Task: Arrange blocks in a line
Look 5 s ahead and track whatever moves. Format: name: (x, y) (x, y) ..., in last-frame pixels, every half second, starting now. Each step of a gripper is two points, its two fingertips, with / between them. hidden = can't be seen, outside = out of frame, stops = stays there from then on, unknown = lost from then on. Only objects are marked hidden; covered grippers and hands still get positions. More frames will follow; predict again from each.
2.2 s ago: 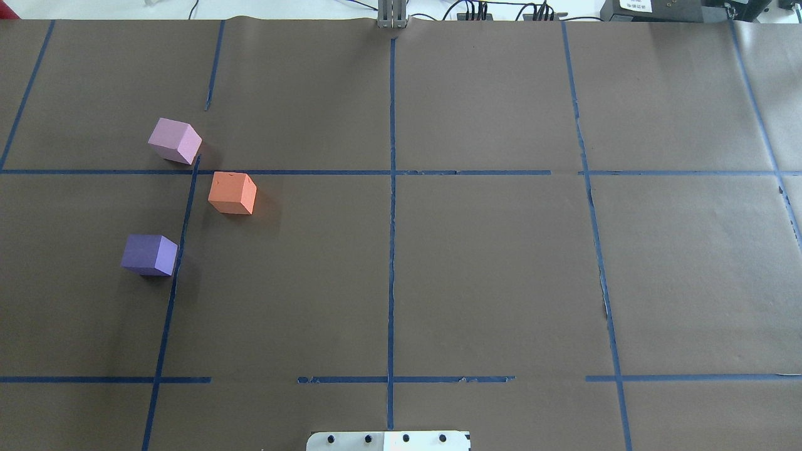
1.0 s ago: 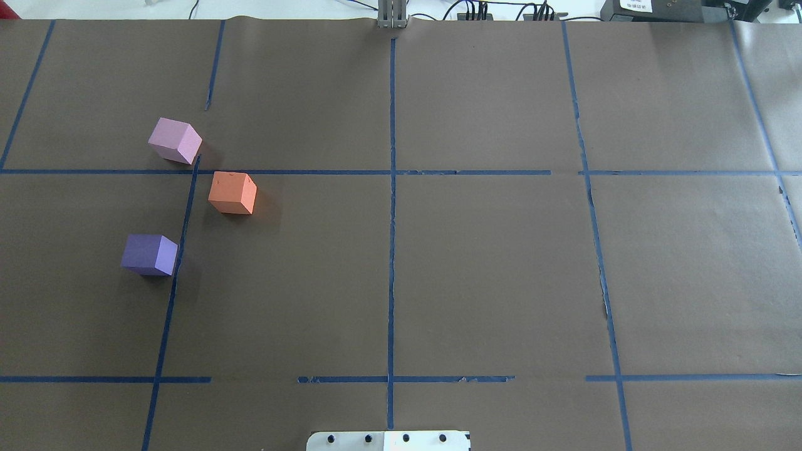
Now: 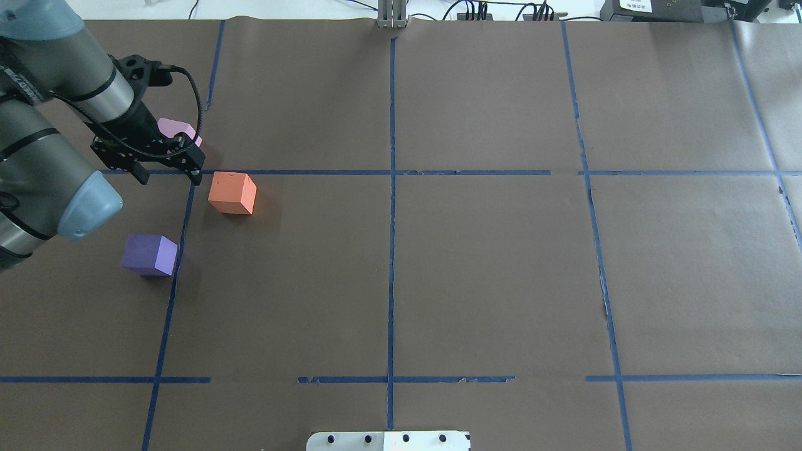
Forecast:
orange block: (232, 193) (232, 193) (232, 193) (232, 193) (232, 193) (233, 191) (205, 169) (175, 151) (142, 155) (146, 165) (150, 175)
robot's left gripper: (147, 179)/(195, 181) (183, 190)/(229, 190) (200, 188)/(246, 187) (205, 190)/(250, 189) (213, 196)/(257, 195) (221, 197)/(250, 196) (204, 177)/(231, 177) (161, 151)/(191, 153) (120, 159)/(149, 163) (123, 170)/(150, 174) (140, 180)/(165, 183)

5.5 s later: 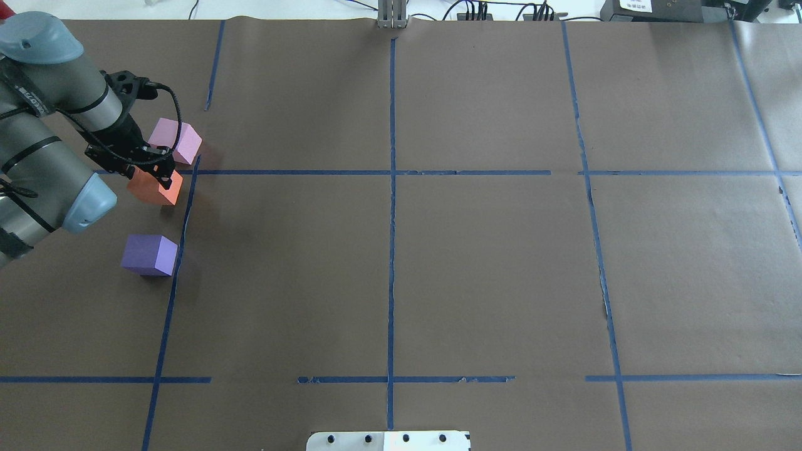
robot's left gripper: (145, 188)/(170, 191) (144, 190)/(169, 193) (135, 188)/(173, 192) (123, 173)/(167, 177) (51, 124)/(99, 132) outside outside outside outside stops

